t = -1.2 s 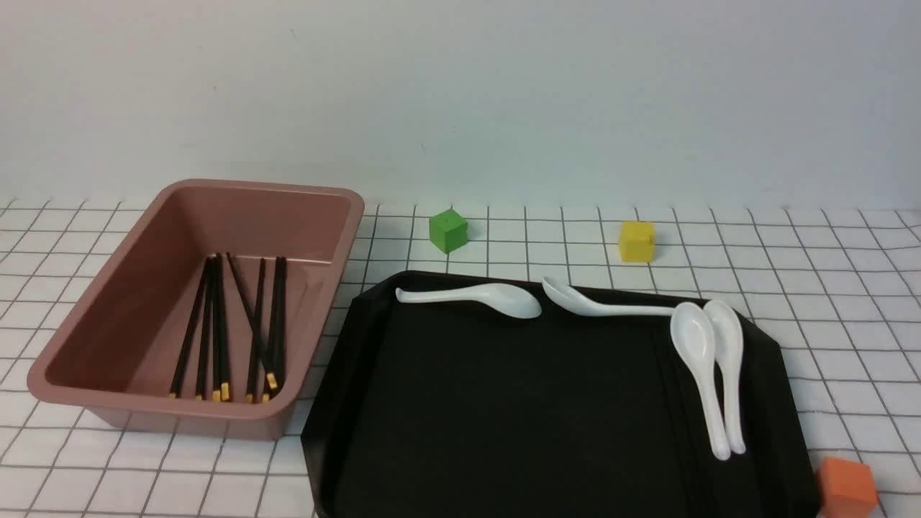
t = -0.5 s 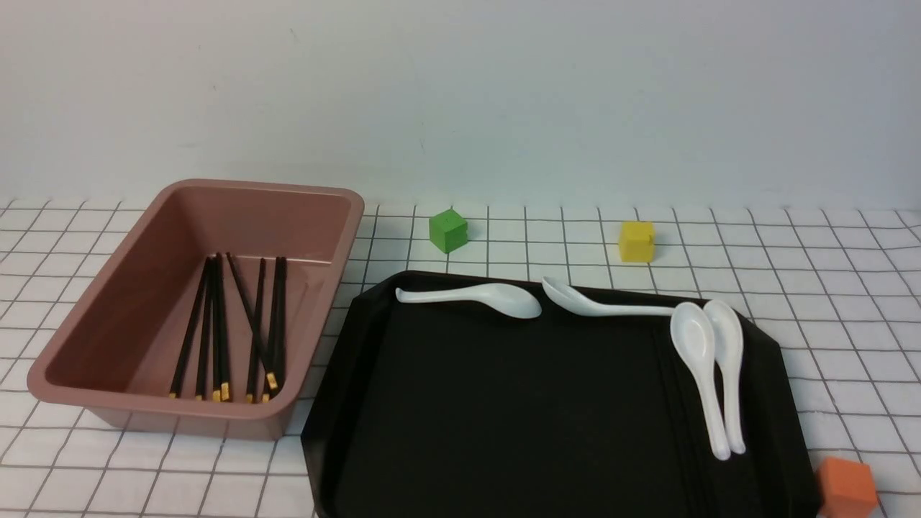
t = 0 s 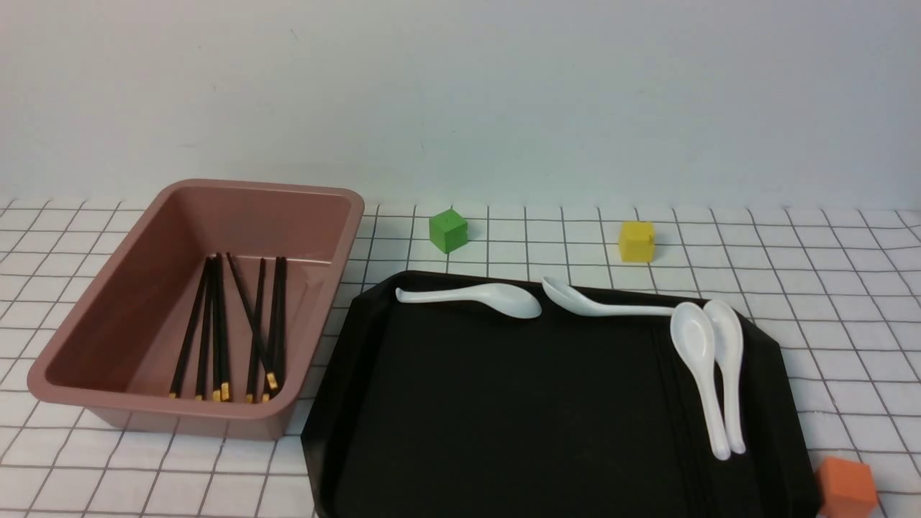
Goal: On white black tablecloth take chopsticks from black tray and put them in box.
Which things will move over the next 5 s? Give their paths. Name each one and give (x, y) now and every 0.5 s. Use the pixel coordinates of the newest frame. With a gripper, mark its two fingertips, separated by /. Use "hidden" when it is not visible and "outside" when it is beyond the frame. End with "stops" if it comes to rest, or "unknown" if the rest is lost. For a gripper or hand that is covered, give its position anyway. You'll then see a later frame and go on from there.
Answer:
black chopsticks with gold ends: (681, 429) (681, 429) (681, 429) (681, 429) (681, 429) (681, 429) (681, 429) (618, 329) (361, 238) (219, 267) (219, 327)
robot's right gripper: outside outside outside outside (695, 499)/(739, 496) (680, 513)/(727, 512) (694, 514)/(709, 514) (702, 456)/(718, 457) (353, 299)/(368, 296) (233, 293)/(248, 287) (245, 276)/(274, 263)

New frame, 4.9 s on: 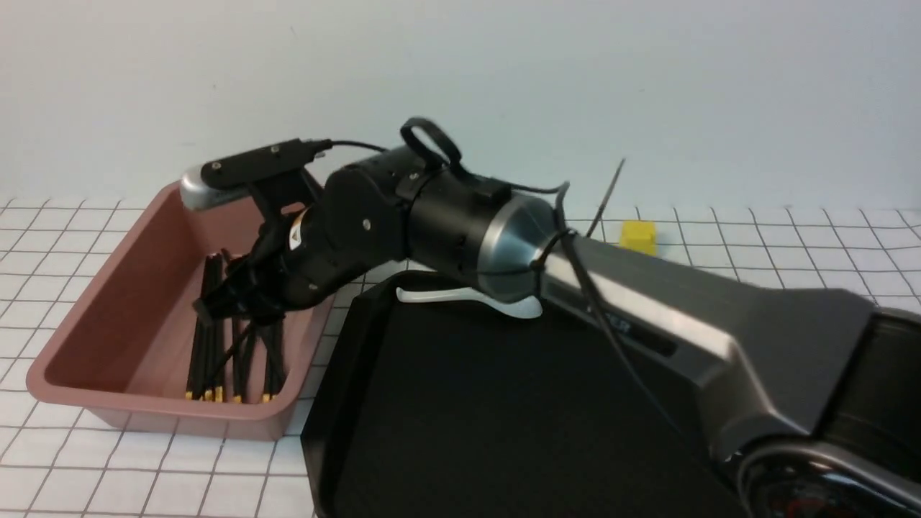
robot's right gripper: (237, 307)/(269, 293) (493, 24)/(495, 23) outside (832, 334)/(834, 332) (823, 350)/(826, 347) (805, 433)/(810, 427) outside outside stops

